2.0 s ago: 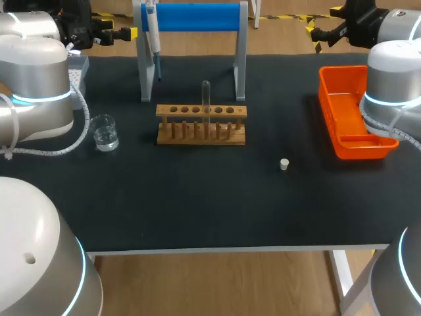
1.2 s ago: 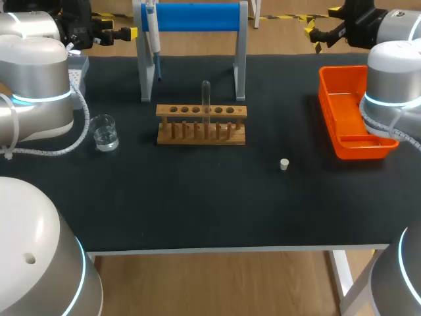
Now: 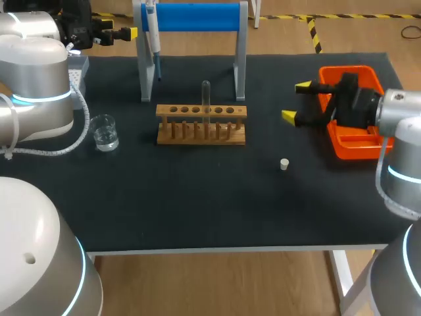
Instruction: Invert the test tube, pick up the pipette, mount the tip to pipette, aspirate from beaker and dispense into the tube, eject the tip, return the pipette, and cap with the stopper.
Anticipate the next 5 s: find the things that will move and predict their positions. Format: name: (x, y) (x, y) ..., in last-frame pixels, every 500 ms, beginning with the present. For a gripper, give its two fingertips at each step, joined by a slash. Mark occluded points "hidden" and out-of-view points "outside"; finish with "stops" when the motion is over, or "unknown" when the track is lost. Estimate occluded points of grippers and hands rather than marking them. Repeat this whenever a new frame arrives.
robot's left gripper: (114, 23)/(135, 30) (114, 23)/(135, 30) (114, 23)/(135, 30) (131, 42)/(151, 55) (152, 69)/(169, 88) (153, 92)/(169, 111) (149, 97)/(167, 115) stops
robot's right gripper: (280, 114)/(291, 91) (269, 127)/(280, 102) (269, 127)/(279, 102) (269, 127)/(279, 102) (269, 127)/(279, 102) (269, 127)/(279, 102) (269, 127)/(279, 102) (260, 120)/(269, 94) (237, 107)/(240, 82) (221, 102)/(220, 79) (215, 107)/(211, 84)

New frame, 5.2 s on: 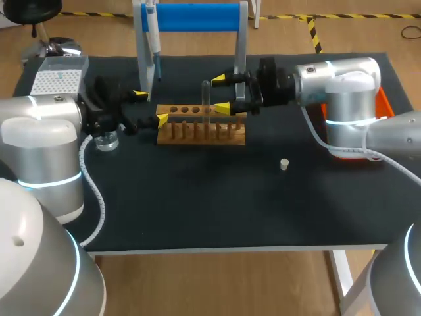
clear glass test tube: (206, 108) (206, 108) (206, 108) (206, 108) (206, 108) (206, 104) (206, 101) (207, 97) (207, 92) (211, 90) (213, 91)
robot's right gripper: (212, 107)/(209, 85) (205, 104)/(203, 88) (200, 103)/(199, 89) (198, 100)/(197, 90) (198, 97)/(197, 92) (197, 94)/(197, 89) (198, 89)/(198, 84) (198, 85)/(198, 80) (198, 79)/(198, 74) (203, 75)/(202, 70) (206, 75)/(205, 70)

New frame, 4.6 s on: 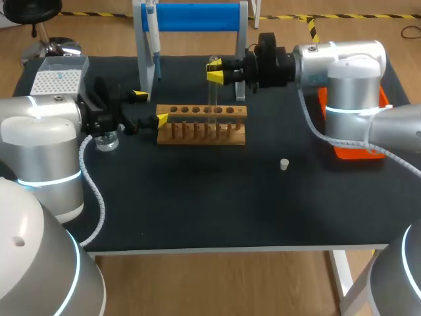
clear glass test tube: (212, 90) (214, 91) (219, 87) (225, 89) (229, 92) (231, 97) stops
robot's left gripper: (149, 97)/(166, 115) (149, 97)/(166, 115) (149, 97)/(166, 115) (149, 97)/(166, 115) (149, 97)/(166, 115) (149, 97)/(166, 115) (149, 97)/(166, 115) (149, 97)/(166, 115) (149, 97)/(166, 115) (162, 87)/(176, 117) (161, 87)/(170, 122)
robot's right gripper: (205, 75)/(204, 70) (206, 75)/(205, 70) (211, 65)/(211, 63) (215, 63)/(215, 65) (218, 65)/(218, 70) (219, 73)/(219, 78) (219, 77)/(219, 83) stops

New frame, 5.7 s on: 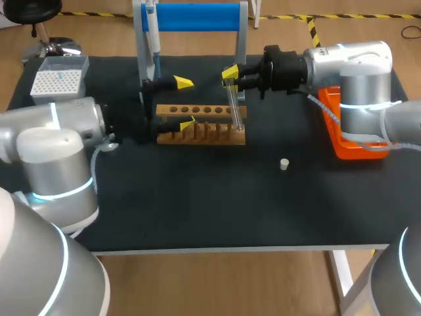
clear glass test tube: (233, 99) (233, 99) (233, 99) (233, 99) (233, 99) (233, 99) (233, 98) (233, 98) (230, 98) (225, 96) (219, 95)
robot's left gripper: (194, 87)/(195, 118) (215, 89)/(214, 117) (227, 92)/(224, 120) (237, 92)/(234, 120) (241, 95)/(238, 117) (245, 99)/(244, 114) (246, 102)/(245, 115) (244, 103)/(243, 115) (243, 107)/(243, 112) stops
robot's right gripper: (220, 77)/(220, 83) (220, 77)/(220, 83) (220, 77)/(220, 83) (220, 77)/(220, 83) (220, 77)/(220, 83) (220, 77)/(220, 83) (220, 77)/(220, 83) (220, 77)/(220, 83) (220, 75)/(220, 84) (220, 66)/(220, 93) (220, 66)/(220, 93)

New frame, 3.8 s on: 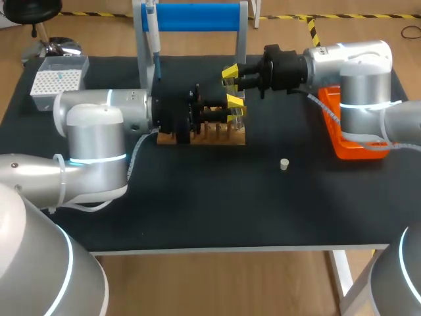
clear glass test tube: (233, 98) (227, 97) (221, 95) (215, 94) (205, 93) (200, 93) stops
robot's left gripper: (243, 106)/(243, 112) (243, 107)/(242, 113) (243, 107)/(242, 113) (226, 100)/(225, 107) (209, 96)/(209, 104) stops
robot's right gripper: (220, 76)/(220, 82) (220, 68)/(220, 90) (220, 66)/(220, 93) (220, 66)/(220, 93) (220, 66)/(220, 93) (220, 66)/(220, 93) (232, 79)/(234, 97) (254, 118)/(258, 118) (254, 137)/(262, 127) (243, 141)/(256, 127) (237, 140)/(251, 123)

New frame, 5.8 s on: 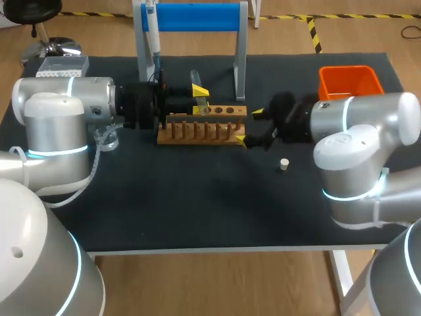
clear glass test tube: (199, 93) (199, 93) (199, 93) (199, 85) (200, 73) (201, 67) (203, 68) (198, 67) (205, 68) (208, 74) (207, 78)
robot's left gripper: (209, 96)/(209, 104) (209, 96)/(209, 104) (209, 96)/(209, 104) (209, 96)/(209, 104) (206, 81)/(206, 89) (210, 56)/(211, 64) (212, 56)/(213, 64) (205, 52)/(206, 58) (213, 51)/(214, 57) (215, 58)/(216, 63) (214, 62)/(215, 66)

